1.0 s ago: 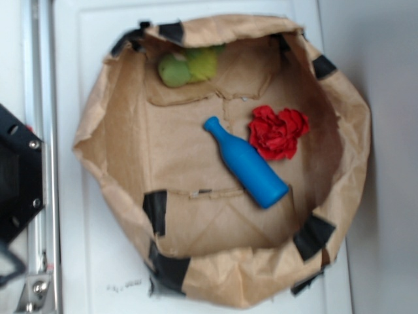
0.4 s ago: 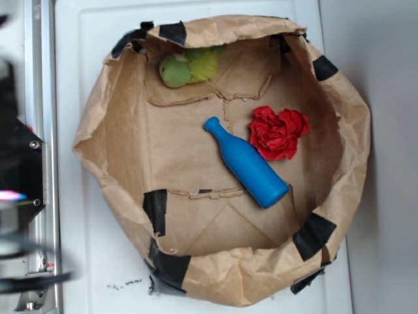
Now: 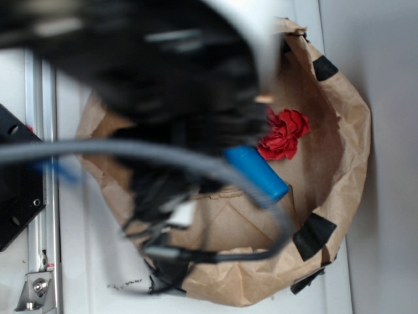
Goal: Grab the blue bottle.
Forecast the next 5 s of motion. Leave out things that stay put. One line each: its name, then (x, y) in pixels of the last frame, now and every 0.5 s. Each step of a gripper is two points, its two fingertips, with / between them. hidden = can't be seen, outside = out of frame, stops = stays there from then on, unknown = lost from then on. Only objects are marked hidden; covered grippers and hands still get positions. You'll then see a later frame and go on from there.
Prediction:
blue bottle: (248, 165) (248, 165) (248, 165) (250, 165) (251, 166) (252, 166) (253, 166) (258, 165) (252, 168) (247, 170) (250, 167)
red crumpled paper: (278, 133) (278, 133) (278, 133) (279, 133) (280, 133) (280, 133) hidden hidden hidden (282, 140) (284, 144)
black robot gripper: (171, 152)/(204, 82) (207, 154)/(244, 102) (196, 157)/(234, 113) (201, 160)/(239, 117) (207, 164)/(244, 121) (222, 165)/(258, 124) (248, 165)/(283, 128) (251, 168)/(283, 132) (238, 169)/(272, 133) (218, 154)/(254, 111) (199, 134)/(240, 84)

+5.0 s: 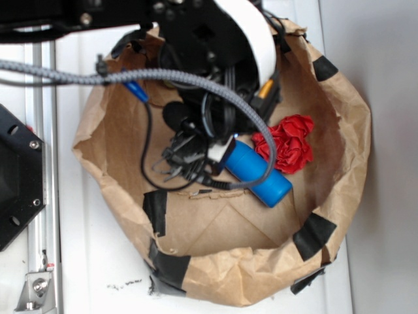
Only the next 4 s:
blue bottle: (250, 167) (250, 167) (250, 167) (250, 167) (250, 167) (251, 166) (251, 166) (222, 158) (214, 136)
black robot gripper: (199, 134)/(240, 84) (197, 135)/(236, 87) (191, 142)/(228, 97) (198, 149)/(234, 108) (214, 155)/(249, 119) (223, 155)/(250, 128) (226, 153)/(242, 138) (195, 146)/(210, 129) (178, 136)/(187, 113)

